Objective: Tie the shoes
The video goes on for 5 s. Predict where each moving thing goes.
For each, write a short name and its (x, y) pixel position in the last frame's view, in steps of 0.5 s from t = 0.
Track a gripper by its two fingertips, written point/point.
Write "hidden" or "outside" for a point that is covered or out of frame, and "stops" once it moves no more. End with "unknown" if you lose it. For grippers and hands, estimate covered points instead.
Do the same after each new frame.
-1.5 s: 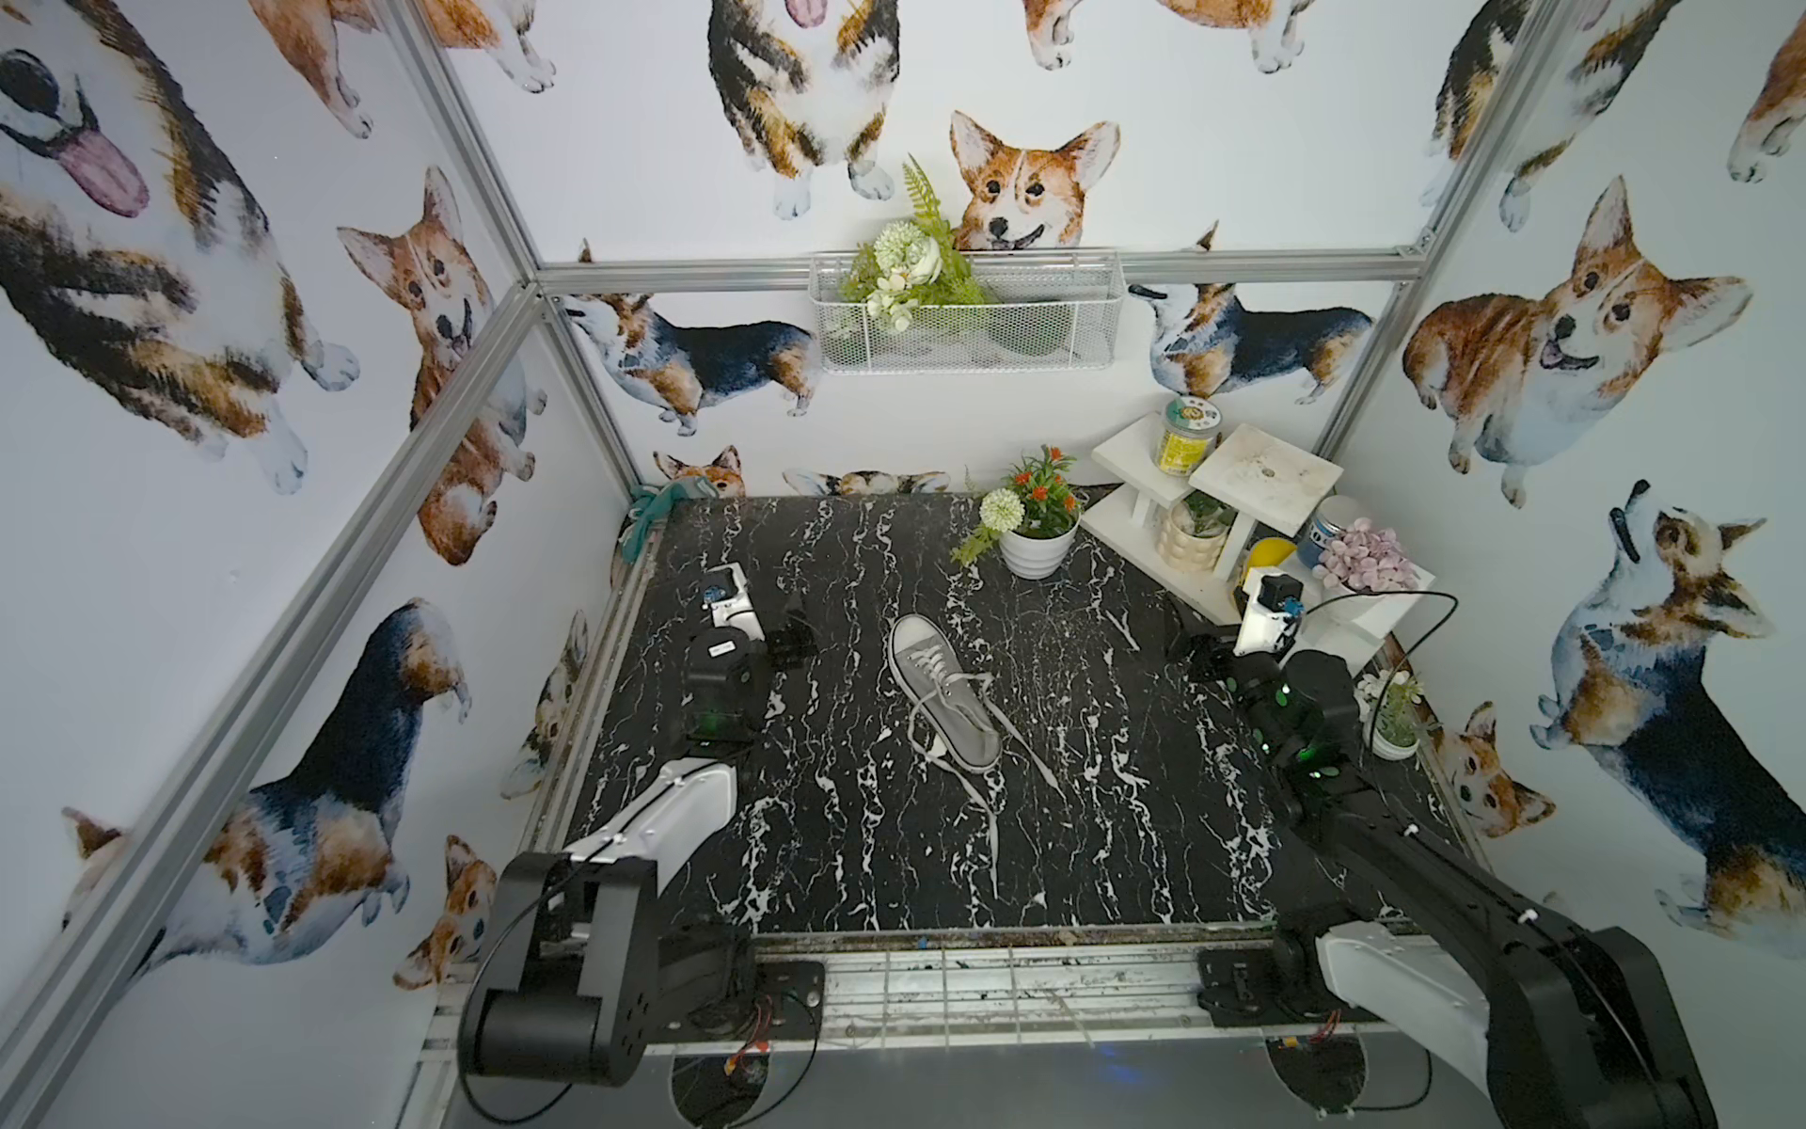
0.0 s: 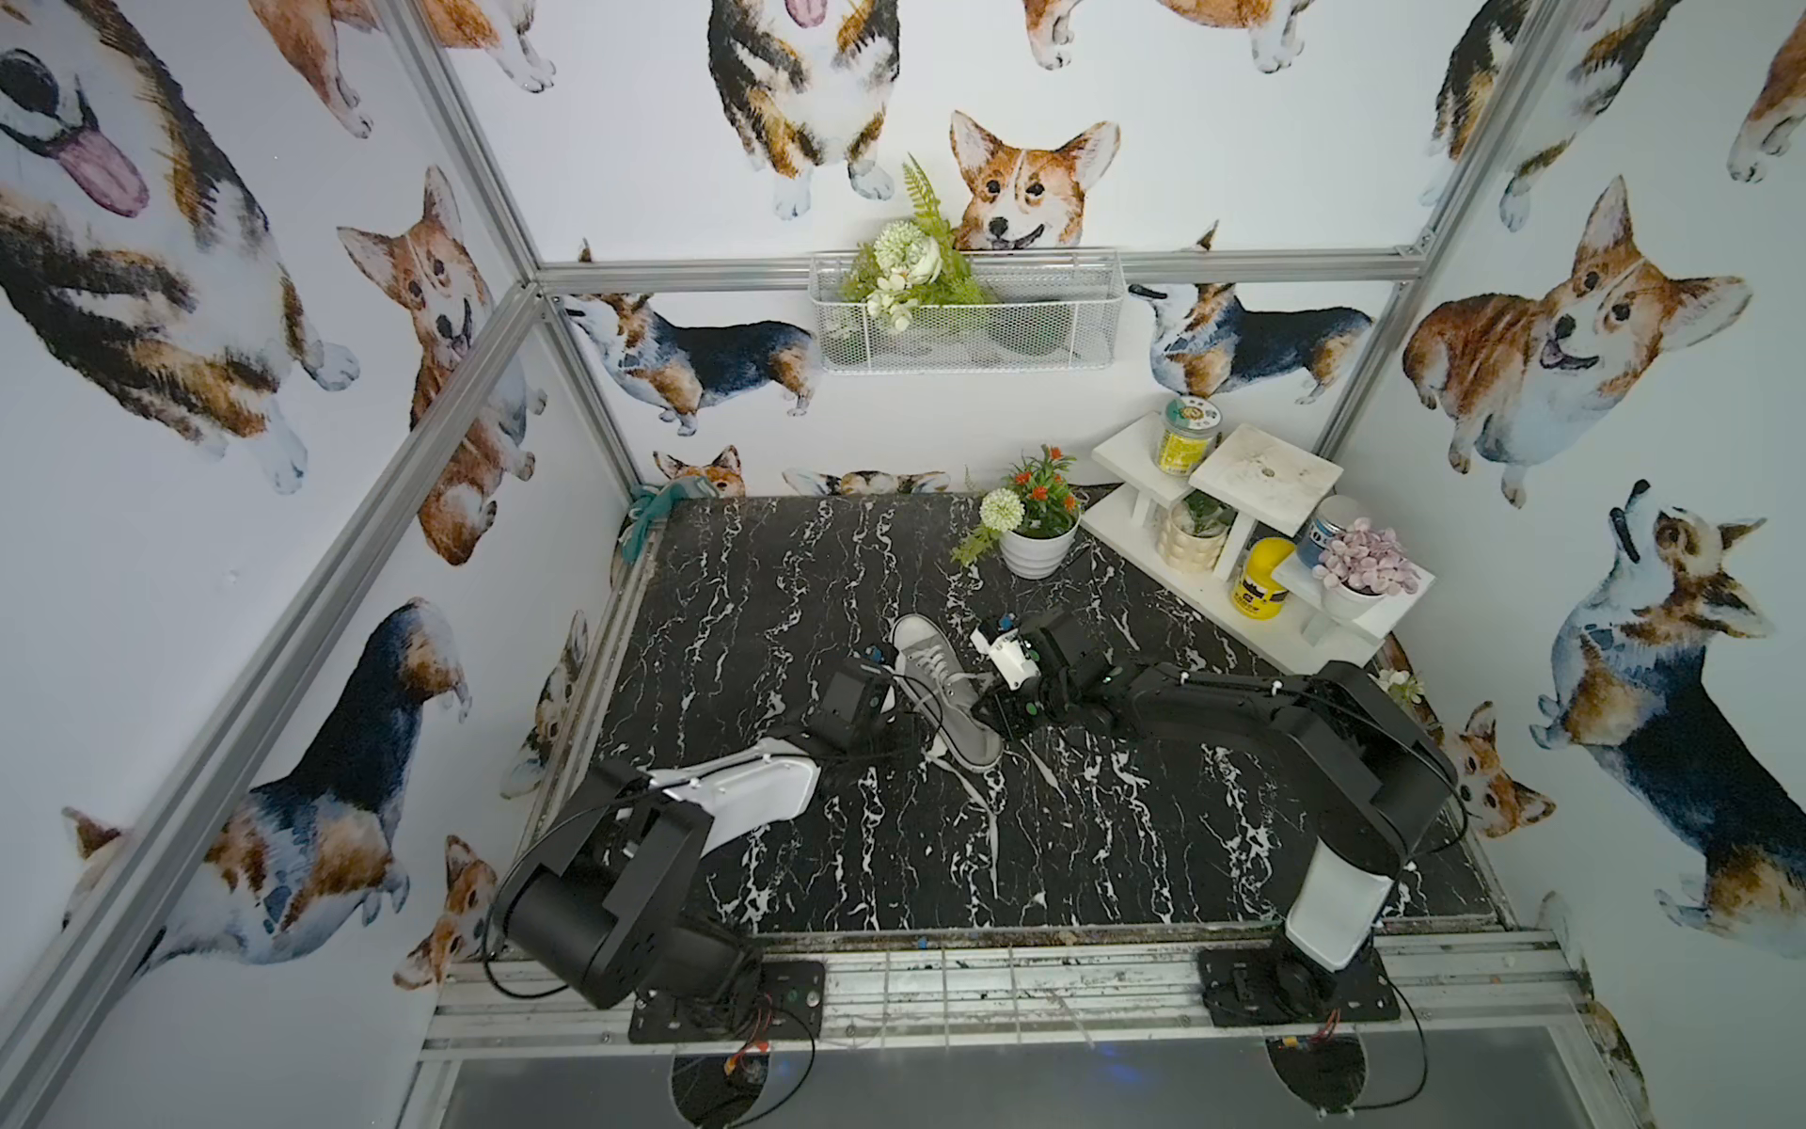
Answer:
left gripper: (886, 708)/(920, 711) (886, 708)/(921, 711) (886, 708)/(922, 711) (898, 698)/(916, 701) (896, 692)/(901, 694) (860, 697)/(891, 702) (876, 722)/(911, 732) (910, 750)/(931, 760) (920, 747)/(927, 750) (914, 705)/(920, 708) (914, 687)/(920, 690)
right gripper: (971, 711)/(988, 689) (981, 724)/(997, 703) (992, 737)/(1007, 717) (1008, 732)/(1019, 717) (1019, 741)/(1028, 724) (1025, 753)/(1032, 739) (1035, 728)/(1039, 720) (1040, 704)/(1043, 698) (1038, 688)/(1041, 682) (1034, 655)/(1036, 650) (1019, 631)/(1022, 626)

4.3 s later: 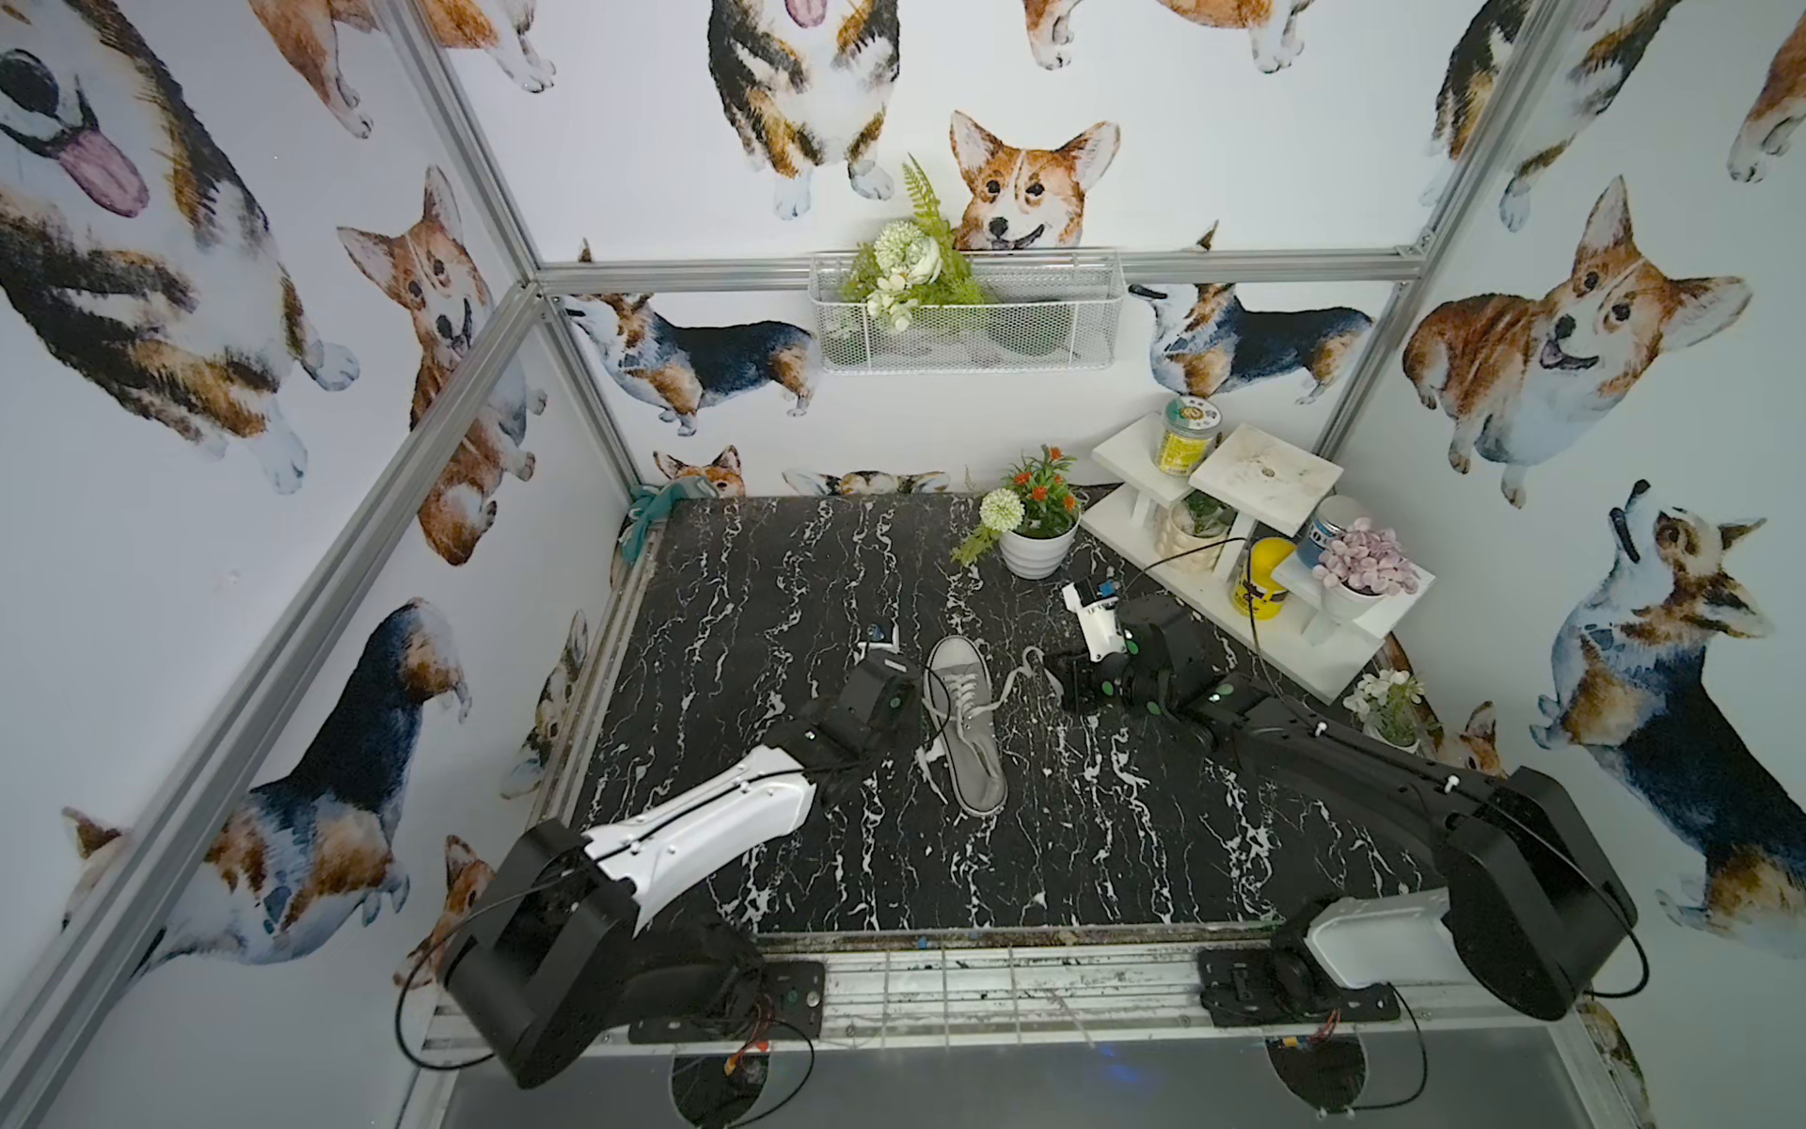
left gripper: (914, 711)/(920, 714) (914, 693)/(920, 696) (907, 693)/(913, 696) (892, 714)/(897, 717) (880, 734)/(886, 737) (878, 731)/(883, 734) (894, 703)/(899, 706) (942, 646)/(948, 649) (1017, 647)/(1020, 650) (1035, 663)/(1038, 666) (1028, 663)/(1031, 665)
right gripper: (1038, 663)/(1041, 658) (1024, 639)/(1027, 634) (985, 629)/(988, 624) (920, 635)/(923, 629) (880, 669)/(883, 663) (861, 669)/(866, 660) (917, 639)/(925, 622) (1011, 618)/(1025, 601) (1058, 654)/(1072, 637) (1057, 687)/(1068, 670) (1035, 694)/(1046, 678)

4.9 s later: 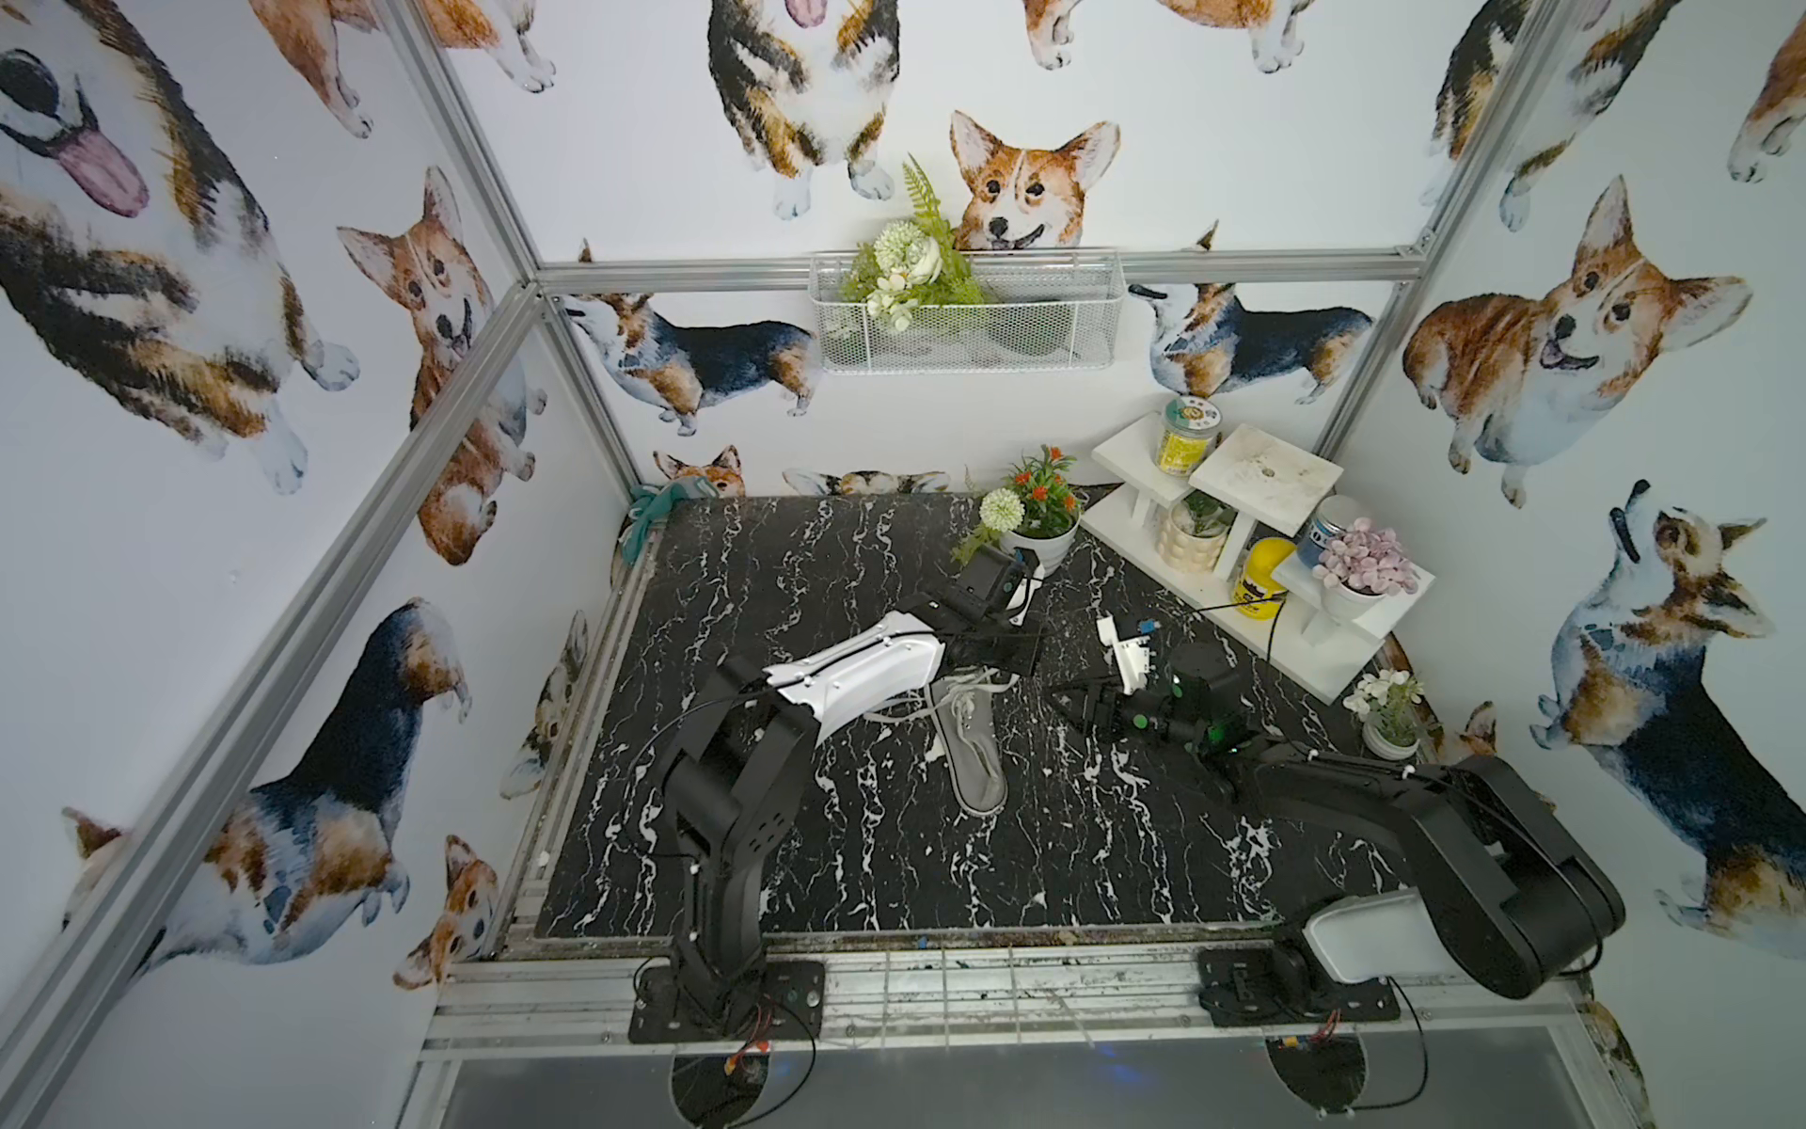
left gripper: (1030, 663)/(1033, 666) (1024, 660)/(1027, 663) (1013, 658)/(1019, 663) (961, 641)/(974, 659) (943, 679)/(952, 705) (952, 704)/(952, 728) (955, 702)/(954, 719) stops
right gripper: (1044, 697)/(1055, 680) (1010, 686)/(1021, 672) (1002, 675)/(1007, 669) (1009, 658)/(1012, 652) (1010, 636)/(1013, 630) (1008, 618)/(1011, 612) stops

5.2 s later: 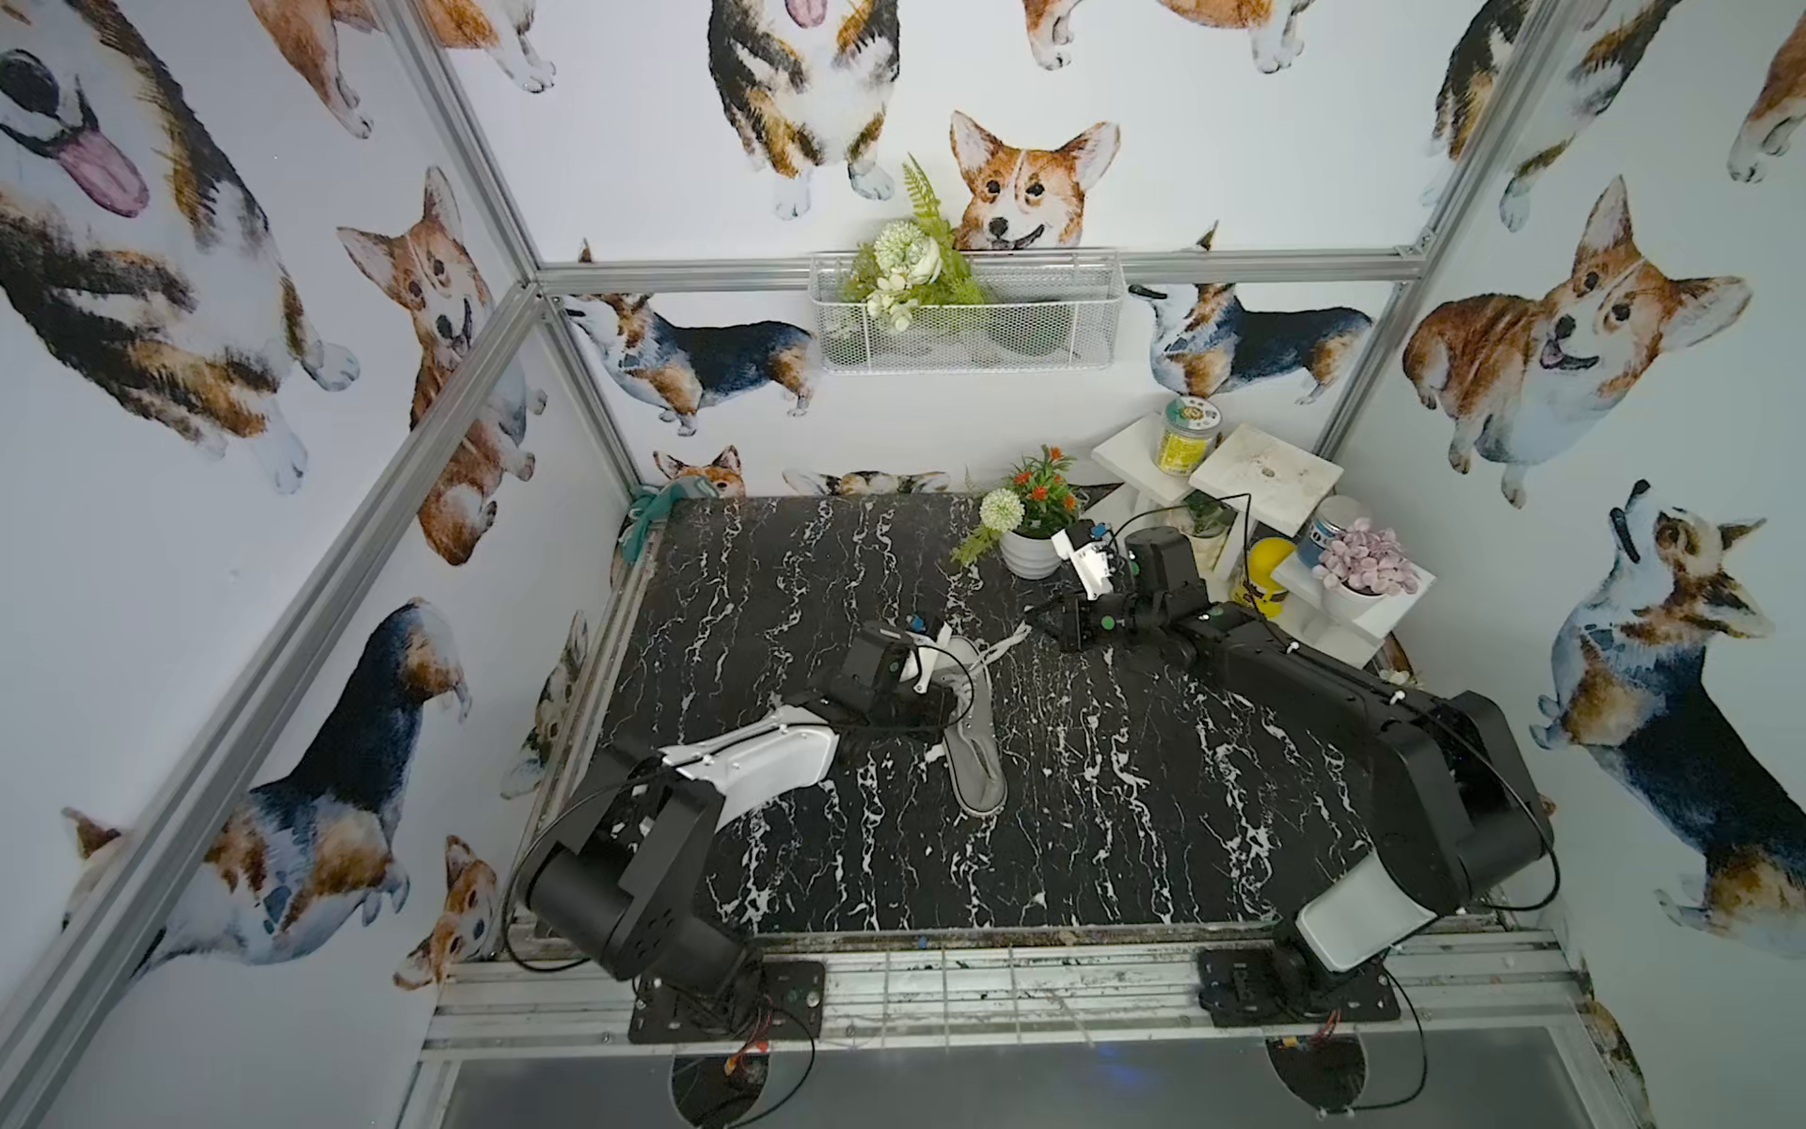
right gripper: (1024, 621)/(1027, 615) (1027, 624)/(1030, 618) (1037, 654)/(1043, 640) (1036, 650)/(1041, 637) (1026, 647)/(1032, 635) (1024, 641)/(1028, 634) (1031, 641)/(1036, 633) (1044, 650)/(1052, 637) (1024, 666)/(1033, 652) (1007, 672)/(1012, 658) (1005, 671)/(1010, 660)

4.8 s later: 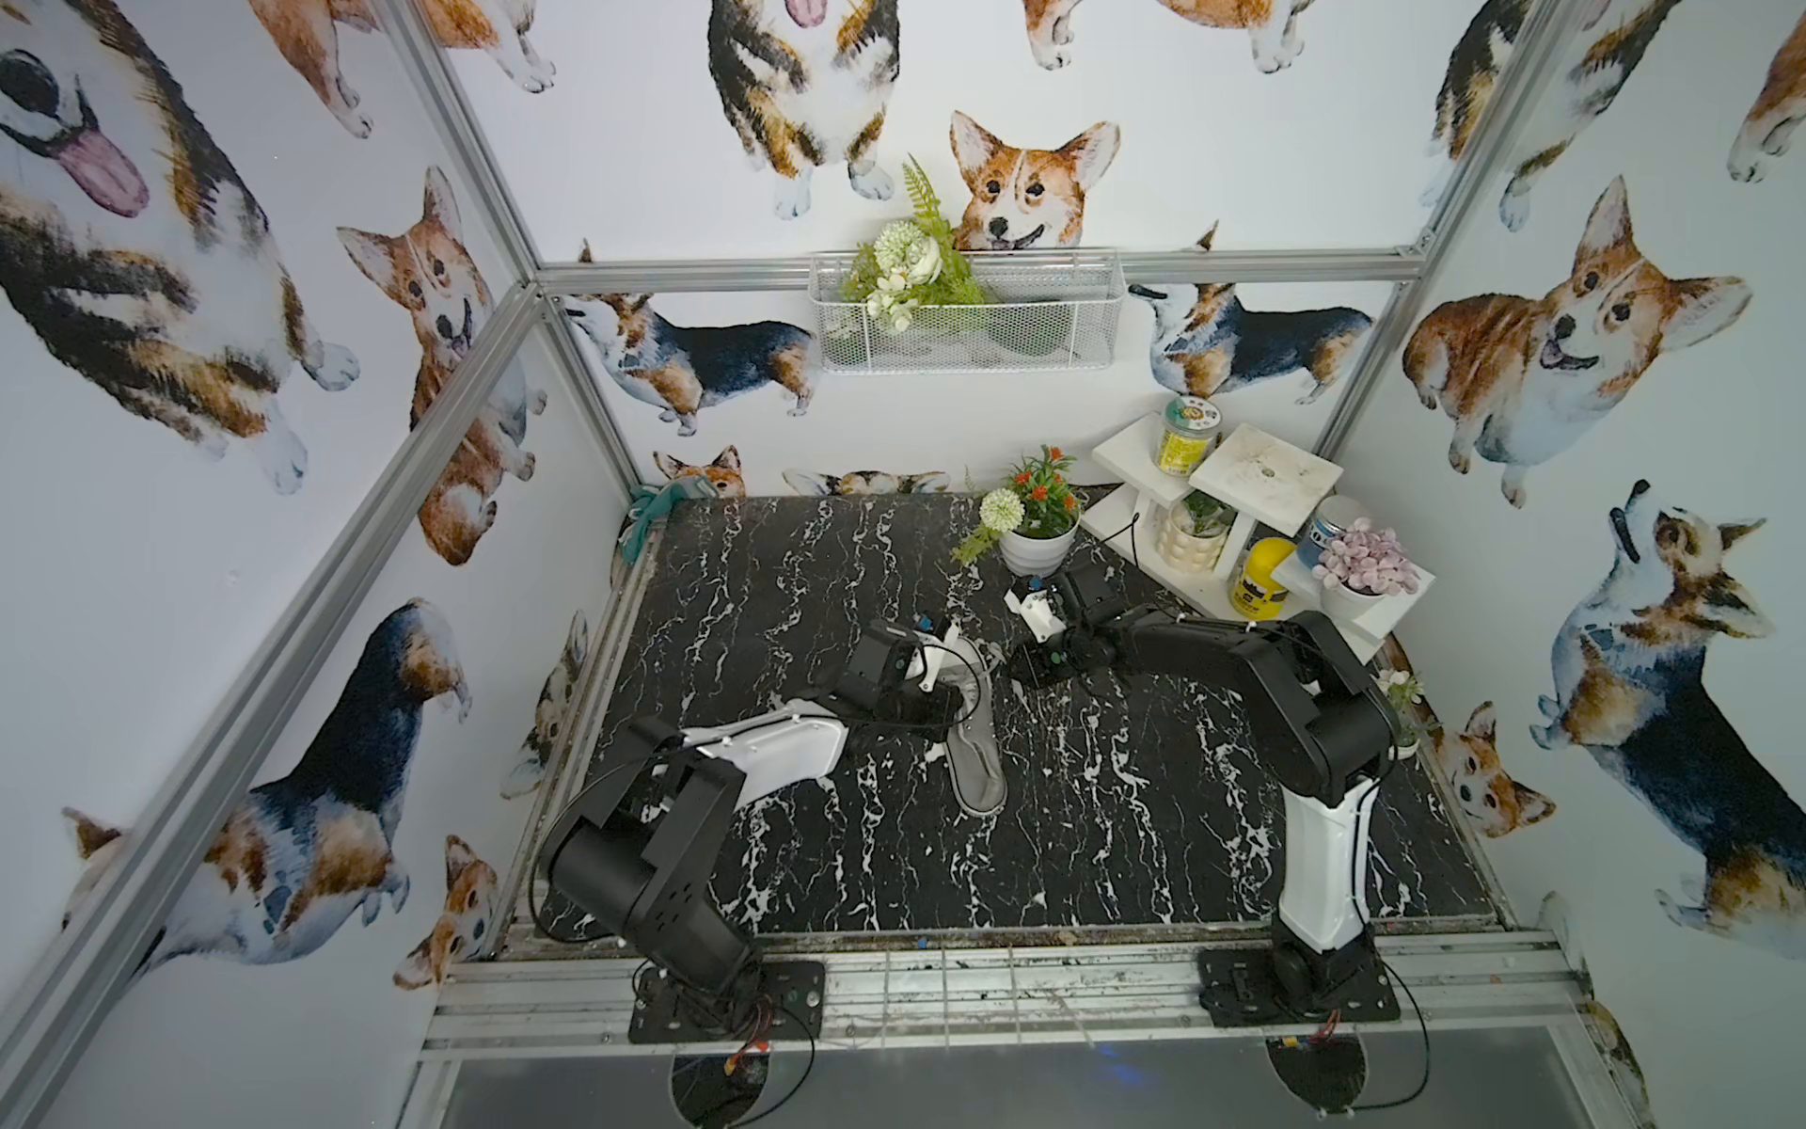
right gripper: (1005, 672)/(1010, 660) (1005, 669)/(1010, 660) (993, 660)/(999, 655) (985, 652)/(990, 646) (978, 659)/(983, 653) (974, 667)/(980, 659) (974, 678)/(979, 667) stops

